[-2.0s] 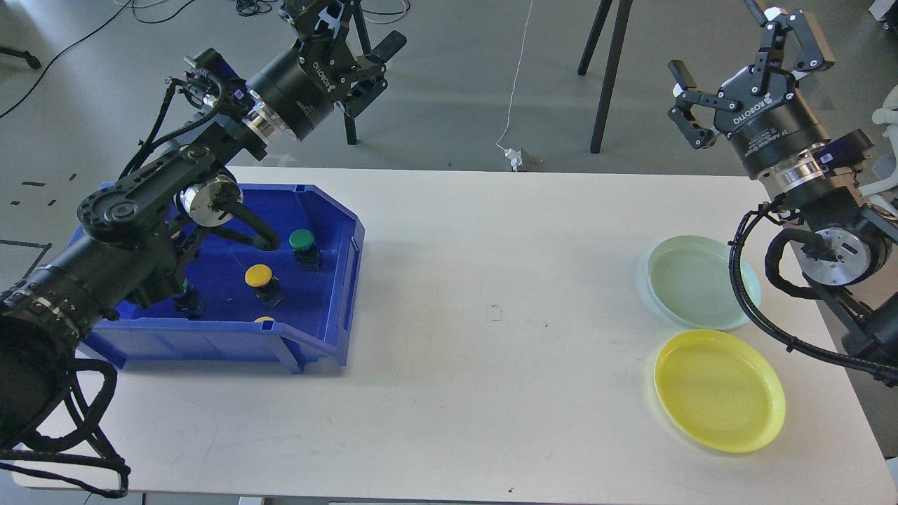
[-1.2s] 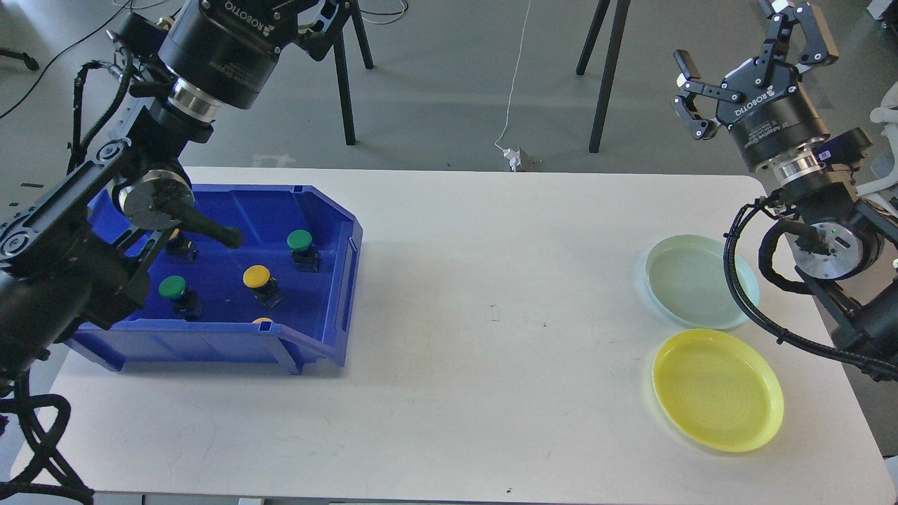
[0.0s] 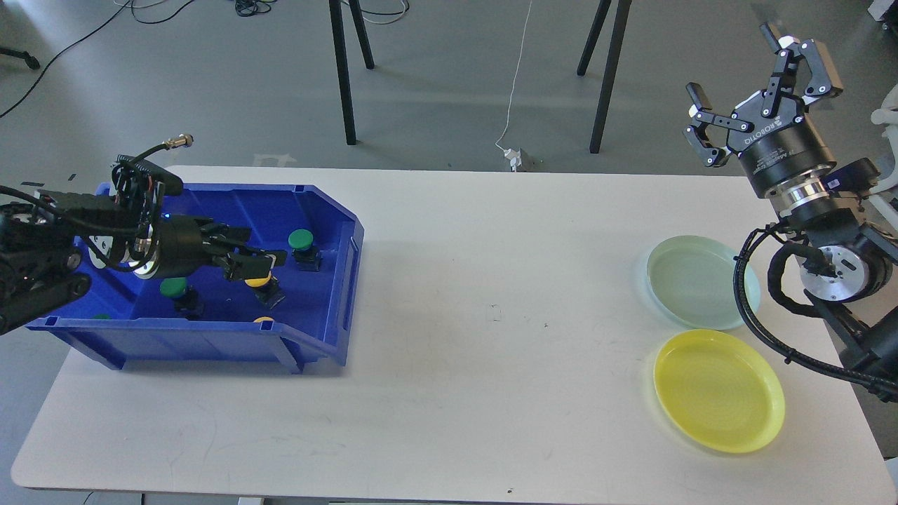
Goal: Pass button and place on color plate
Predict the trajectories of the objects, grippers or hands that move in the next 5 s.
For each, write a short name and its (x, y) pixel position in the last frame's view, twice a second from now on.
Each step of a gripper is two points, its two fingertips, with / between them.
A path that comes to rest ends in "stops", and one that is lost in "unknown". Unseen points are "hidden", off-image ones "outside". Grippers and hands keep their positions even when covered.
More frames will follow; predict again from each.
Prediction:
yellow push button: (262, 285) (264, 285) (267, 285) (267, 285) (267, 285) (267, 285) (267, 285) (270, 282) (267, 245) (385, 168) (486, 137)
robot's left gripper: (266, 266)/(230, 248) (265, 292)/(230, 275) (265, 290)/(238, 278) (271, 288)/(250, 278) (273, 287)/(240, 273) (271, 291)/(237, 276) (267, 295)/(243, 285) (258, 292)/(254, 290) (244, 242)/(240, 241) (362, 170)/(361, 174) (467, 123)/(468, 131)
robot's right gripper: (740, 24)/(674, 79) (741, 32)/(675, 86) (744, 42)/(680, 95) (746, 45)/(682, 98) (746, 52)/(682, 104) (746, 53)/(682, 105) (745, 55)/(682, 107) (745, 59)/(682, 110) (796, 26)/(719, 78) (836, 30)/(750, 80) (720, 97)/(660, 156)

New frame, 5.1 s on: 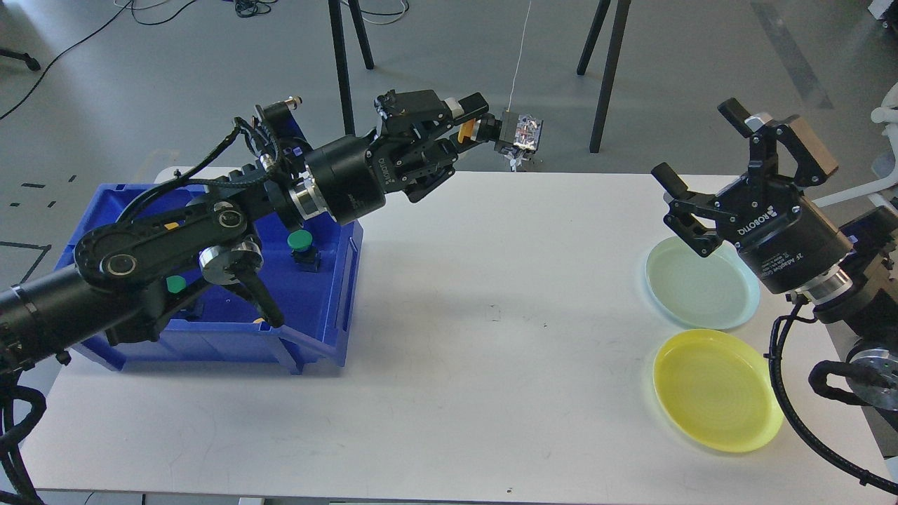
yellow push button: (502, 133) (505, 137) (505, 138) (505, 139) (504, 139) (503, 139) (502, 143) (529, 158) (703, 269) (752, 362) (724, 386)
robot's left gripper: (470, 126)/(470, 134) (475, 130)/(476, 138) (474, 130)/(475, 139) (474, 131)/(475, 140) (475, 131)/(475, 140) (475, 131)/(475, 141) (473, 126)/(475, 166) (471, 118)/(475, 171) (455, 88)/(467, 145) (396, 71)/(401, 122) (327, 171)/(307, 188)
robot's right gripper: (704, 100)/(644, 160) (583, 114)/(550, 171) (536, 99)/(510, 154) (512, 109)/(492, 159) (498, 106)/(482, 150) (489, 115)/(480, 143) (483, 126)/(480, 133) (499, 131)/(497, 136) (712, 281)/(710, 285) (757, 342)/(742, 362) (747, 354)/(718, 395)

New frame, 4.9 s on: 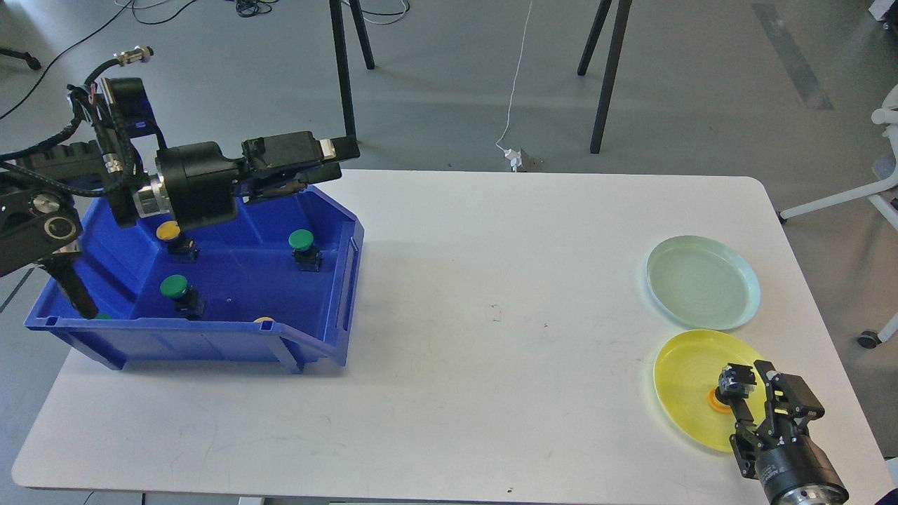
yellow push button: (731, 389) (689, 376) (678, 373) stops
green push button: (181, 296) (181, 296) (181, 296) (181, 296) (183, 296) (187, 292) (300, 196) (457, 190) (496, 195) stops
robot's left gripper: (339, 156)/(323, 179) (239, 223)/(203, 222) (166, 261)/(121, 251) (178, 288)/(134, 278) (183, 308)/(144, 300) (166, 302)/(163, 302) (249, 202)/(246, 202) (457, 189)/(456, 193) (467, 192)/(466, 196) stops
robot's right gripper: (751, 354)/(723, 395) (736, 303)/(695, 342) (848, 186)/(762, 221) outside/(857, 179) outside/(851, 187) outside/(848, 194) outside/(841, 198) (719, 141)/(654, 188) (558, 166)/(522, 219) (513, 169)/(492, 204) (500, 175)/(487, 197)

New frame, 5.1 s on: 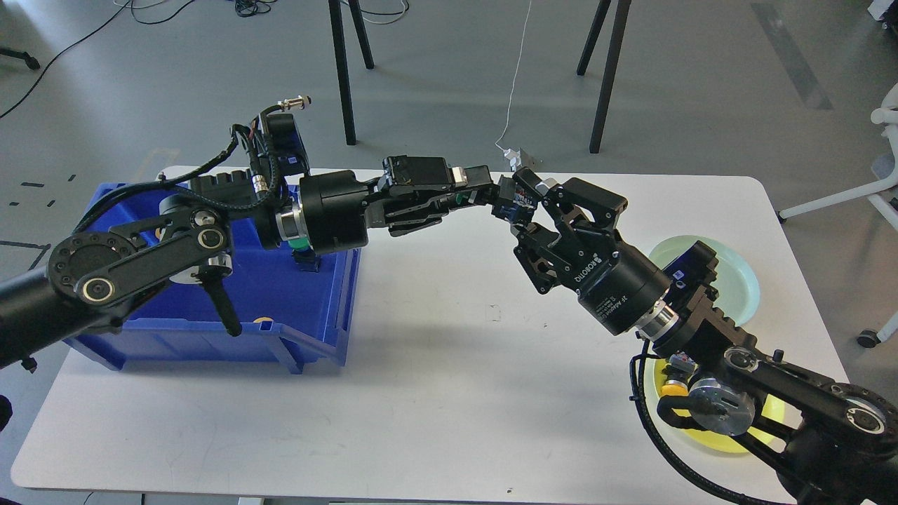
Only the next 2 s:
green push button: (500, 196) (497, 196) (553, 203) (716, 247) (730, 288)
robot's left gripper: (471, 193)/(470, 198) (471, 182)/(462, 208) (465, 171)/(455, 207) stops
robot's right gripper: (498, 175)/(486, 196) (484, 190)/(482, 194) (542, 178)/(540, 181) (712, 248)/(710, 250) (740, 273)/(707, 301)

